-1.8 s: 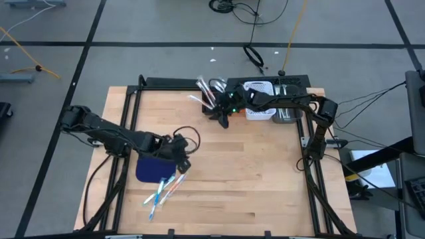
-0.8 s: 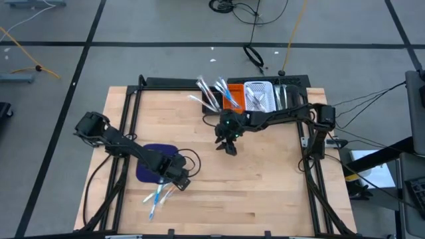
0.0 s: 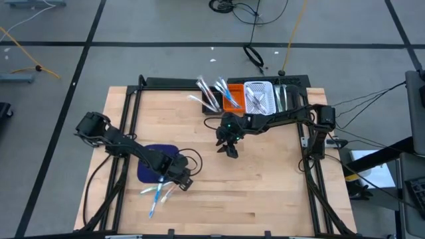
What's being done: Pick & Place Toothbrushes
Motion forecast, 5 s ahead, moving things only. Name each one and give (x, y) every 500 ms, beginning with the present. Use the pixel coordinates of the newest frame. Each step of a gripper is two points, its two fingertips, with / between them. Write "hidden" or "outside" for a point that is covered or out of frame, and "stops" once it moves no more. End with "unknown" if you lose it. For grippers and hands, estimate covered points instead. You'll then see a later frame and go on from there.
orange and white toothbrush: (175, 187) (183, 172) (192, 159) (200, 150) (202, 143) (204, 136) (211, 122) (221, 105) (225, 98) (223, 98) (221, 99)
robot's left gripper: (181, 178)/(182, 178) (191, 166)/(191, 166) (197, 152)/(197, 152) (201, 147)/(201, 147) (201, 146)/(202, 147) (199, 146)/(200, 148) stops
robot's right gripper: (217, 152)/(216, 146) (215, 153)/(213, 147) (206, 152)/(203, 147) (203, 151)/(200, 145) (200, 146)/(200, 145) (201, 140)/(201, 140) (217, 104)/(217, 103) (228, 93)/(229, 92) (228, 90)/(228, 90) (223, 93)/(223, 92) (220, 95)/(221, 93)

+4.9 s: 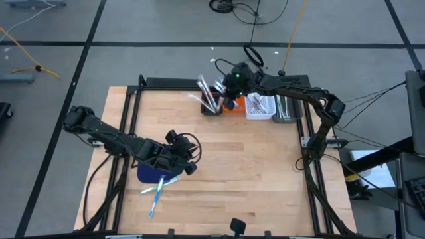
orange and white toothbrush: (221, 99) (220, 99) (223, 100) (225, 100) (228, 101) (227, 96) (230, 95) stops
robot's right gripper: (221, 95)/(221, 94) (218, 94)/(219, 91) (215, 89)/(218, 83) (220, 88)/(223, 83) (234, 118)/(236, 112) (230, 92)/(233, 87) (229, 93)/(231, 89) (232, 96)/(236, 93) (231, 93)/(234, 91) stops

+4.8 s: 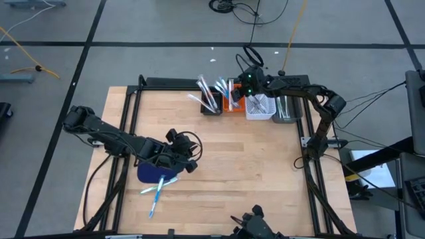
orange and white toothbrush: (231, 95) (231, 95) (230, 95) (230, 95) (230, 95) (230, 95) (230, 92) (213, 94) (211, 96) stops
robot's right gripper: (231, 92)/(234, 90) (228, 93)/(232, 90) (232, 95)/(239, 91) (229, 94)/(235, 90) (227, 96)/(233, 93) (230, 95)/(230, 94) (230, 90)/(230, 90) (213, 92)/(213, 91) (209, 96)/(209, 96) (210, 96)/(213, 94) (206, 101)/(208, 98)

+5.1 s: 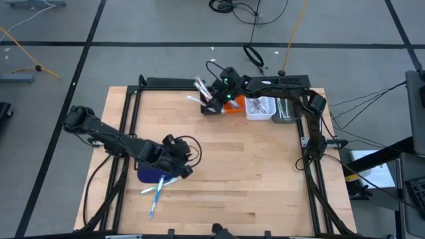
blue and white toothbrush: (157, 197) (157, 197) (157, 197) (157, 197) (157, 197) (157, 197) (157, 197) (165, 186) (177, 169) (195, 153) (215, 142)
robot's left gripper: (191, 151)/(193, 153) (173, 173)/(175, 175) (162, 183)/(164, 184) (156, 183)/(159, 185) (156, 181)/(163, 184) (156, 183)/(163, 185) (155, 184)/(160, 186) (159, 183)/(159, 183) (177, 166)/(177, 166) (201, 143)/(201, 143) (222, 133)/(222, 133)
robot's right gripper: (206, 106)/(208, 102) (214, 130)/(214, 126) (222, 151)/(222, 145) (228, 154)/(228, 148) (234, 153)/(233, 148) (234, 154)/(234, 148) (234, 157)/(234, 151) (233, 157)/(232, 151) (232, 156)/(231, 150) (225, 147)/(225, 140) (224, 142)/(223, 135)

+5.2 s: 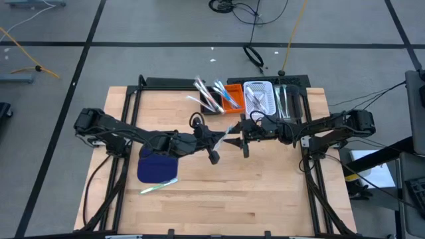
blue and white toothbrush: (222, 137) (222, 135) (224, 133) (226, 125) (233, 101) (238, 90) (234, 92) (232, 92) (229, 93) stops
robot's left gripper: (225, 133)/(225, 133) (225, 129)/(225, 129) (228, 128)/(228, 128) (221, 125)/(223, 128) (212, 136)/(215, 141) (211, 137)/(214, 143) (211, 138)/(214, 143) (211, 138)/(214, 143) (211, 138)/(214, 143) (199, 149)/(201, 155) (171, 166)/(174, 171)
robot's right gripper: (223, 139)/(223, 132) (223, 139)/(223, 133) (223, 133)/(223, 132) (224, 127)/(224, 126) (231, 100)/(232, 100) (235, 88)/(235, 88) (232, 92)/(233, 92) (234, 94)/(235, 93) (233, 94)/(236, 91) (224, 108)/(226, 104) (220, 134)/(220, 130)

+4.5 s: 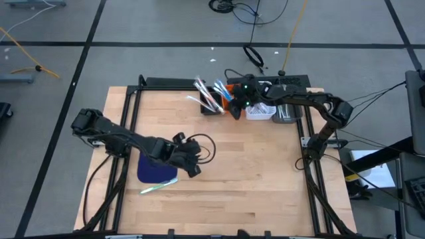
green and white toothbrush: (159, 186) (159, 186) (159, 186) (159, 186) (160, 187) (161, 192) hidden (194, 159) (197, 157) (198, 155) (199, 153)
robot's left gripper: (199, 149)/(201, 155) (171, 166)/(174, 171) (168, 178)/(171, 183) (167, 180)/(170, 185) (165, 182)/(168, 186) (168, 187)/(168, 188) (189, 165)/(189, 165) (196, 153)/(196, 153) (202, 151)/(202, 151) (203, 150)/(203, 150) (205, 148)/(205, 148)
robot's right gripper: (224, 108)/(226, 104) (220, 134)/(220, 130) (229, 156)/(228, 152) (229, 163)/(228, 158) (229, 162)/(228, 158) (228, 161)/(227, 157) (218, 166)/(216, 161) (209, 160)/(207, 155) (206, 155)/(204, 149) (205, 151)/(203, 145) (204, 147)/(203, 143)

